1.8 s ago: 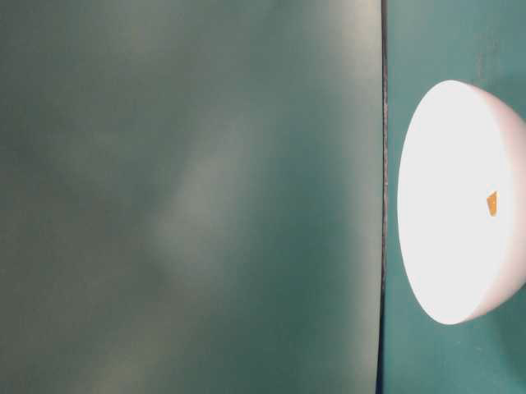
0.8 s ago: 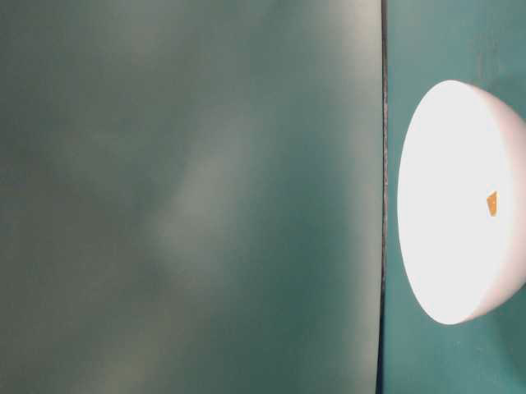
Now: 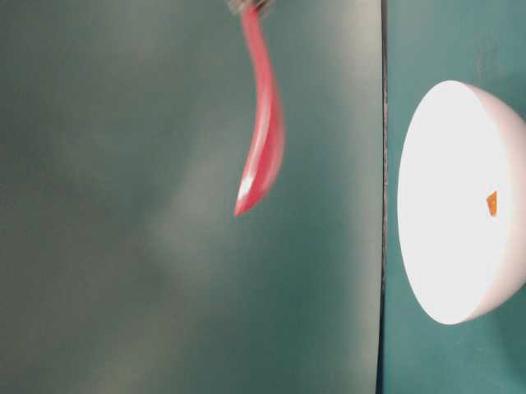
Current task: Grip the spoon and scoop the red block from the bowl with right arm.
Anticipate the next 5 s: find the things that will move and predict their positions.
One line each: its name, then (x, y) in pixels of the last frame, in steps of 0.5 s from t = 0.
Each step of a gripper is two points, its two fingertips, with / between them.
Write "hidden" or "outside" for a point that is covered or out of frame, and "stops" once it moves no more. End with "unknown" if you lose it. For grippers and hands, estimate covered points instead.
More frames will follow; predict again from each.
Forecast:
red plastic spoon: (265, 117) (309, 127) (353, 138) (408, 142) (459, 145) (468, 152) (455, 191) (450, 205) (381, 196) (294, 181) (189, 180)
small red-orange block: (496, 204) (496, 204) (496, 204) (498, 217) (505, 225) hidden (483, 268) (477, 274) (399, 261) (301, 243) (187, 235)
white bowl: (465, 202) (465, 202) (465, 202) (465, 202) (465, 202) (465, 202) (465, 202) (463, 213) (463, 212) (464, 207) (465, 203)
black robot gripper: (243, 12)/(261, 10) (268, 51)/(282, 45) (293, 90)/(303, 81) (347, 100)/(352, 91) (398, 108)/(399, 100) (406, 115)/(407, 106) (400, 150)/(402, 142) (398, 162)/(401, 154) (335, 143)/(341, 135) (255, 115)/(266, 108) (159, 103)/(176, 97)

